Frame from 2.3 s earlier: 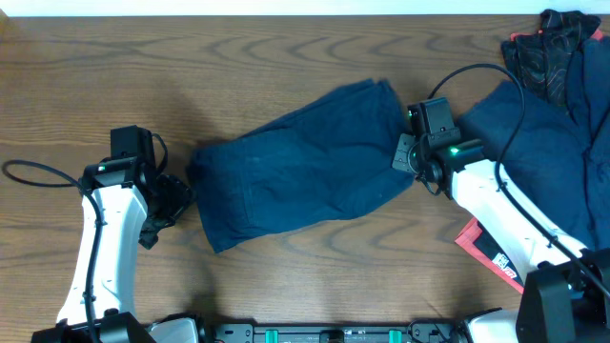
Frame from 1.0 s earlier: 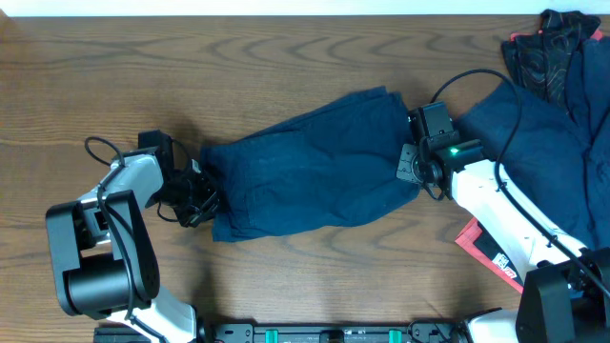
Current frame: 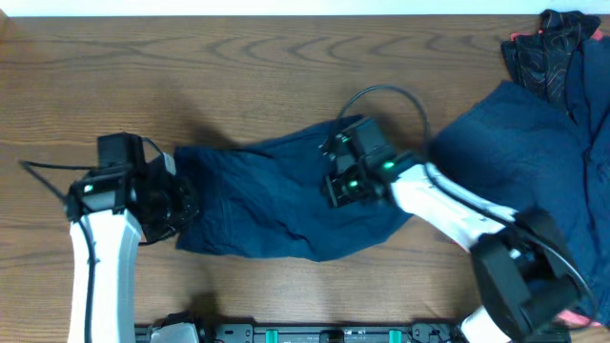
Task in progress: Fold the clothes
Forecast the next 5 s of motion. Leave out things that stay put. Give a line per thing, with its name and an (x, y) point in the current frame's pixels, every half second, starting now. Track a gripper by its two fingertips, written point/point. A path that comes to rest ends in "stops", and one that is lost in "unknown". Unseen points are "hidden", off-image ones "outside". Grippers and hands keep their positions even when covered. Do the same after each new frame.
navy blue shorts: (291, 195) (273, 182) (286, 177) (303, 184) (317, 175) (327, 173) (336, 173) (344, 174) (347, 177) (347, 174) (349, 170)
robot's left gripper: (197, 210)/(198, 210) (209, 186)/(210, 186) (240, 159)/(240, 158) (248, 171)/(249, 171) (255, 160)/(256, 159) (297, 153)/(298, 153) (346, 152)/(347, 152) (357, 159)/(359, 159) (349, 161)/(365, 160) (290, 128)/(307, 123) (277, 159)/(293, 156)
robot's right gripper: (319, 195)/(319, 195) (268, 225)/(268, 225) (253, 225)/(253, 225) (292, 198)/(292, 198) (372, 186)/(372, 186) (371, 186)/(371, 186) (370, 186)/(370, 186) (370, 186)/(371, 186) (404, 173)/(426, 175) (393, 170)/(412, 169) (369, 208)/(381, 207)

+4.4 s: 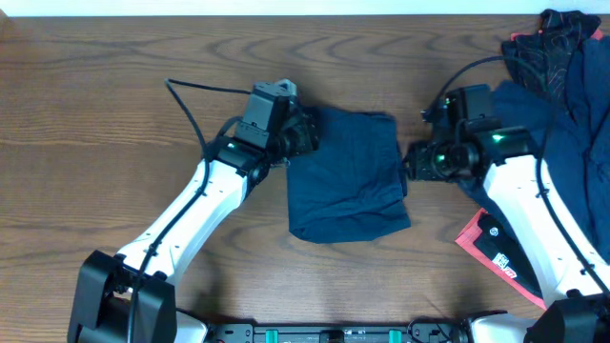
navy blue shorts: (346, 175) (349, 171) (352, 166) (354, 163) (354, 163) (354, 163) (354, 163) (309, 141) (194, 120) (123, 144) (109, 155)
robot's left gripper: (301, 132)/(317, 128) (276, 149)/(293, 145) (292, 207)/(298, 205) (294, 222)/(304, 221) (243, 133)/(285, 128) (277, 123)/(311, 124) (303, 141)/(330, 141) (294, 134)/(295, 134) (134, 133)/(134, 132) (70, 171)/(70, 170) (73, 202)/(81, 159)
robot's right gripper: (403, 166)/(424, 167) (369, 201)/(382, 199) (380, 198)/(391, 197) (400, 132)/(417, 131) (431, 152)/(459, 157) (426, 174)/(455, 180) stops

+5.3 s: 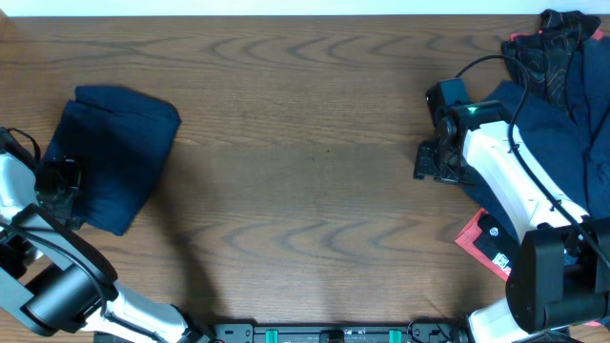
robot's left gripper: (82, 218)/(90, 174) (98, 166)/(121, 123) (187, 175)/(232, 157) (166, 187)/(216, 176) (134, 221)/(194, 215) (134, 228)/(194, 222) (135, 229)/(194, 223) (135, 229)/(194, 223) (135, 229)/(194, 223) (135, 229)/(194, 223) (132, 236)/(192, 228)
robot's right gripper: (424, 174)/(455, 180) (395, 127)/(428, 132) (442, 124)/(475, 136) (459, 171)/(504, 181) (463, 215)/(516, 225) (457, 236)/(509, 247) (465, 194)/(524, 193) (449, 193)/(503, 193) stops

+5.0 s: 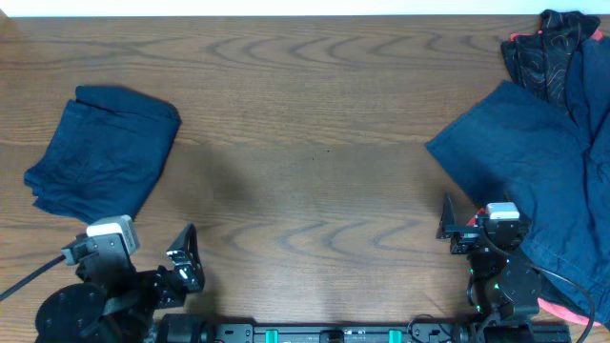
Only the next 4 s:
robot's left gripper: (132, 236)/(192, 228) (116, 260)/(179, 248) (137, 227)/(192, 219) (150, 193)/(202, 188) (157, 195)/(208, 193) stops

